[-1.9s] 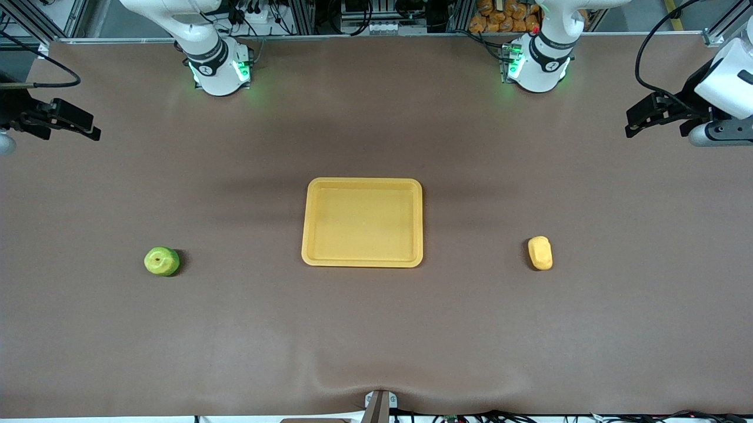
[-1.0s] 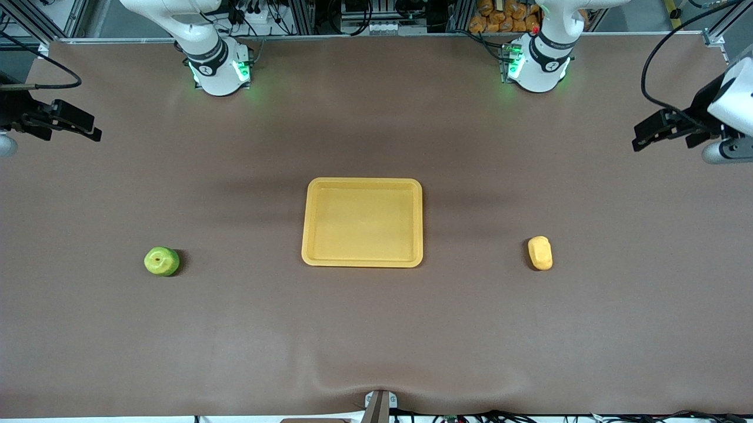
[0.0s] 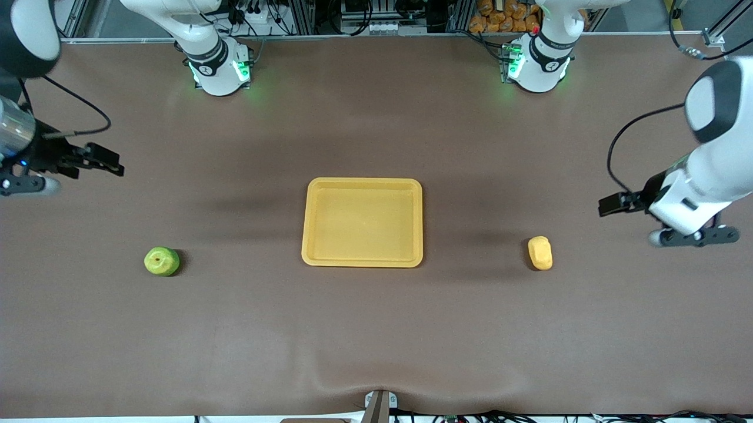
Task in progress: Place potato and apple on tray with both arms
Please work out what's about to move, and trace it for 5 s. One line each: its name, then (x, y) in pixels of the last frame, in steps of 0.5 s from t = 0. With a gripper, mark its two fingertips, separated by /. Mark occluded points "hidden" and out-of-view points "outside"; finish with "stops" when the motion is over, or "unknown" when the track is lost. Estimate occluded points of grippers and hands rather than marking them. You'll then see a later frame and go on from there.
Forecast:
green apple: (162, 261) (162, 261) (162, 261) (162, 261) (162, 261) (162, 261) (162, 261) (167, 257) (173, 252) (212, 244) (254, 237)
yellow potato: (540, 253) (540, 253) (540, 253) (540, 253) (540, 253) (540, 253) (540, 253) (538, 254) (537, 255) (506, 251) (474, 246)
robot's left gripper: (606, 215)/(648, 212) (574, 239)/(611, 237) (550, 249)/(584, 247) (536, 252)/(568, 250) (530, 252)/(558, 251) (531, 251)/(555, 250) (532, 251)/(552, 251) (534, 252)/(550, 251) (530, 254)/(547, 253) (500, 254)/(517, 256) (464, 246)/(482, 250)
robot's right gripper: (80, 175)/(121, 172) (102, 206)/(140, 205) (119, 229)/(154, 229) (128, 258)/(162, 255) (134, 263)/(167, 259) (142, 264)/(174, 260) (147, 265)/(175, 261) (146, 266)/(174, 262) (157, 253)/(186, 252) (206, 245)/(236, 247) (250, 233)/(276, 243)

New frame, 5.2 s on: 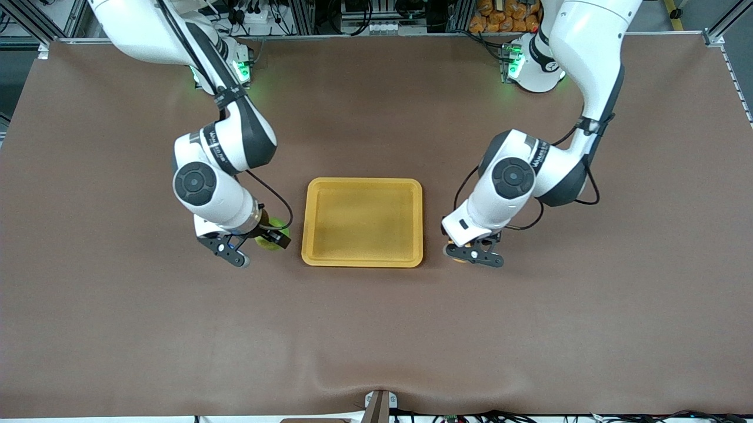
green apple: (272, 234) (288, 228) (305, 223) (321, 218) (326, 218) stops
yellow potato: (460, 244) hidden hidden hidden hidden hidden hidden hidden (407, 229) stops
robot's left gripper: (453, 241)/(471, 245) (424, 231)/(442, 234) (408, 227)/(425, 229) (403, 226)/(419, 229) (401, 225)/(417, 227) (401, 225)/(417, 227) (397, 224)/(424, 228) (396, 230)/(429, 234) (429, 241)/(465, 241) (476, 242)/(516, 238) (519, 236)/(561, 227)
robot's right gripper: (258, 227)/(283, 242) (286, 212)/(302, 235) (304, 203)/(315, 228) (315, 207)/(324, 232) (320, 206)/(328, 231) (320, 206)/(329, 234) (312, 196)/(322, 227) (261, 203)/(282, 231) (203, 209)/(231, 232) (146, 204)/(180, 219) (95, 178)/(135, 182)

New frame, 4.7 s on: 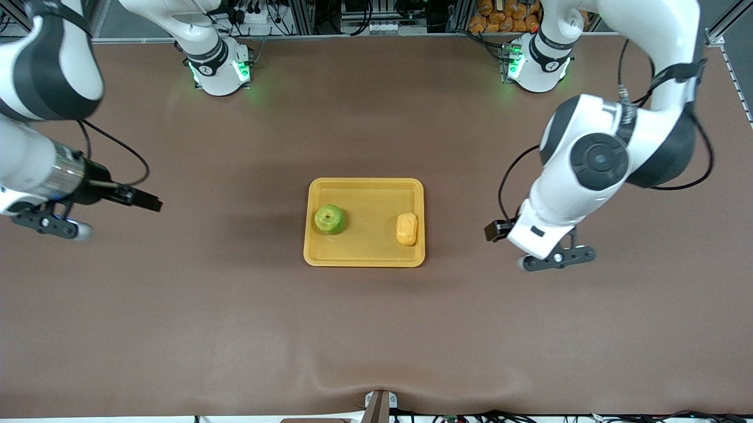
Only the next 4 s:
robot's left gripper: (499, 240)/(539, 233) (537, 235)/(579, 224) (579, 218)/(624, 210) (617, 191)/(667, 185) (627, 153)/(677, 147) (626, 133)/(676, 127) (626, 125)/(677, 121) stops
robot's right gripper: (122, 197)/(158, 206) (75, 160)/(117, 160) (53, 134)/(98, 133) (50, 134)/(96, 133) (51, 134)/(96, 133) (50, 135)/(96, 134) (47, 136)/(92, 135) stops

